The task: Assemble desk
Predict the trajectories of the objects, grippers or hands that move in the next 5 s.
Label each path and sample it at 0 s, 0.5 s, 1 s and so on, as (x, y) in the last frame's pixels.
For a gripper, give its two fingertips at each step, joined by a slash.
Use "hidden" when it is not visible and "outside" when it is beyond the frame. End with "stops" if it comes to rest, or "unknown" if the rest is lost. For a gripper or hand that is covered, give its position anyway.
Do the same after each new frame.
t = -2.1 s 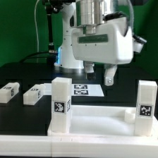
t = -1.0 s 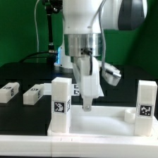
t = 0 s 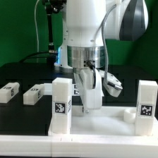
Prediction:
white desk top with attached legs: (103, 119) (103, 119) (97, 114) (94, 113) (92, 112) (92, 111) (97, 110) (103, 110) (98, 108) (90, 105) (88, 105)
gripper: (86, 110)/(88, 114) (85, 111)/(86, 113) (73, 108)/(74, 109) (71, 107)/(72, 108) (59, 108)/(61, 109) (61, 108)/(63, 109) (68, 113)/(71, 113) (73, 113)/(76, 113) (74, 114)/(76, 114) (84, 116)/(85, 115) (86, 117)/(86, 116)

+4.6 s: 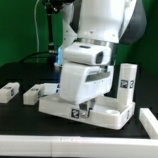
white desk top with attached legs: (89, 105) (88, 105) (88, 107) (97, 114) (103, 118) stops
gripper: (86, 117)/(87, 116) (85, 117)/(85, 116) (103, 121)/(102, 120) (110, 129)/(110, 128) (119, 133)/(119, 131) (123, 126)/(120, 121) (101, 98)/(101, 92) (100, 100)/(100, 94) (80, 97)/(97, 93) (75, 96)/(101, 95) (15, 96)/(48, 95)

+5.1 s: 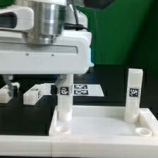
gripper: (18, 96)/(51, 95) (3, 92)/(36, 92) outside/(28, 93) outside/(22, 93) outside/(20, 94) (3, 92)/(25, 95) (10, 90)/(31, 92) (16, 92)/(37, 93) (17, 96)/(37, 97) (18, 96)/(38, 99) (20, 99)/(37, 100)

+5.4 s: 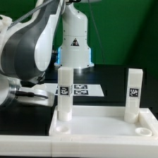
white desk leg: (34, 94) (31, 89) (24, 86) (18, 89) (14, 86) (15, 82) (30, 80) (49, 81) (106, 83) (130, 85) (147, 91)
gripper: (24, 99)/(33, 100) (20, 95)/(30, 96) (16, 88)/(27, 88) (7, 83)/(19, 82) outside/(12, 85) (2, 69)/(16, 69) (24, 58)/(40, 58) (32, 58)/(48, 59) (99, 60)/(116, 60) (120, 60)/(137, 60) (145, 68)/outside

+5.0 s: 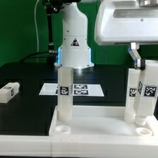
white desk leg: (147, 91) (148, 95) (148, 99) (149, 102) (148, 104) stops
gripper: (145, 68)/outside (152, 73)/outside (149, 76)/outside (148, 80)/outside (147, 83)/outside (145, 83)/outside (133, 82)/outside (133, 69)/outside (127, 76)/outside (132, 78)/outside (139, 81)/outside

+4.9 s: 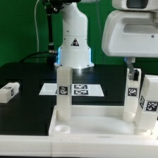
white desk leg: (149, 105) (149, 105) (149, 105) (145, 105) (144, 105) (143, 105) (143, 105) (143, 105) (143, 106) (144, 106) (145, 106)
gripper: (139, 80)/outside (146, 82)/outside (145, 82)/outside (141, 81)/(157, 83) (142, 81)/(155, 84) (147, 81)/(155, 85) (151, 81)/(156, 85) (141, 79)/outside (135, 80)/outside (133, 82)/outside (130, 83)/outside

